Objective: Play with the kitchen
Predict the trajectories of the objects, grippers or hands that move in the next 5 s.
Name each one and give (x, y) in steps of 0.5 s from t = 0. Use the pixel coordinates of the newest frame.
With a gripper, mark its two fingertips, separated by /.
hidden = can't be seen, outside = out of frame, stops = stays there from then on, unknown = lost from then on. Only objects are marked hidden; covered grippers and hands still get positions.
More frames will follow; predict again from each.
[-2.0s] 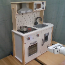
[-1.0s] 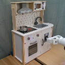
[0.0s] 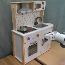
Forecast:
gripper: (45, 34)/(49, 33) (43, 34)/(47, 32) (41, 34)/(45, 33) (40, 35)/(44, 33) (40, 34)/(43, 33) (38, 35)/(42, 34) (36, 35)/(40, 34) (36, 35)/(38, 35) (37, 35)/(37, 35) stops

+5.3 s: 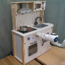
gripper: (37, 35)/(37, 35) (38, 35)/(38, 35) (38, 35)/(38, 35) (38, 35)/(38, 35) (37, 35)/(38, 35) (37, 34)/(38, 38) (37, 36)/(39, 40) (38, 35)/(39, 38) (38, 32)/(40, 36) (38, 32)/(40, 36) (37, 33)/(40, 36)

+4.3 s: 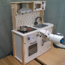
gripper: (38, 32)/(40, 36) (37, 33)/(40, 36) (37, 35)/(40, 36) (36, 38)/(40, 38) (36, 40)/(40, 39) (35, 40)/(39, 39) (33, 39)/(37, 37) (30, 39)/(34, 37) (28, 39)/(32, 37) (28, 39)/(30, 38) (29, 38)/(29, 38)

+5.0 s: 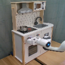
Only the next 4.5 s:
gripper: (29, 38)/(29, 38) (29, 38)/(29, 38) (29, 38)/(29, 38) (29, 38)/(29, 38) (29, 38)/(29, 38) (29, 38)/(29, 38) (29, 38)/(29, 38) (29, 37)/(30, 39) (30, 37)/(32, 41) (31, 36)/(34, 40)

